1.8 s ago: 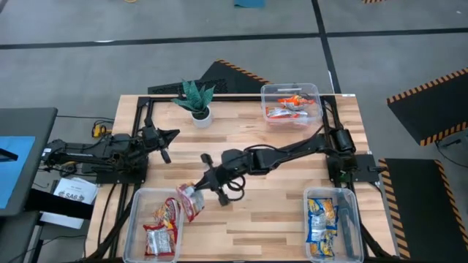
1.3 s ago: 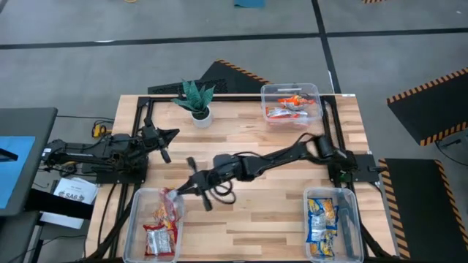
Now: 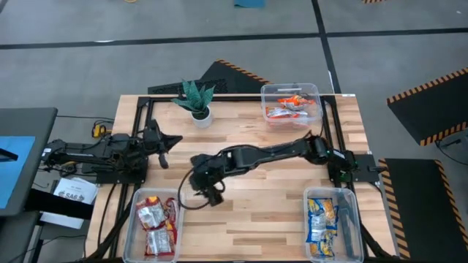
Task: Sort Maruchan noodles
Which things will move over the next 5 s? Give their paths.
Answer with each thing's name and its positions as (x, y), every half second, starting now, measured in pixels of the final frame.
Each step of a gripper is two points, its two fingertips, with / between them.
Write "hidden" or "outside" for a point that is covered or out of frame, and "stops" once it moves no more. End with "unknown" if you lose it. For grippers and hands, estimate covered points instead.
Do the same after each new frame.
robot's left gripper: (182, 136)/(182, 136) (183, 142)/(183, 142) (186, 156)/(186, 156) (185, 154)/(185, 154) (185, 155)/(185, 155) stops
robot's right gripper: (193, 194)/(188, 183) (233, 168)/(233, 167) (258, 155)/(258, 155) (279, 150)/(279, 150) (283, 152)/(283, 152) (290, 151)/(290, 151) (290, 153)/(290, 152) (290, 153)/(290, 152) (295, 164)/(294, 162) stops

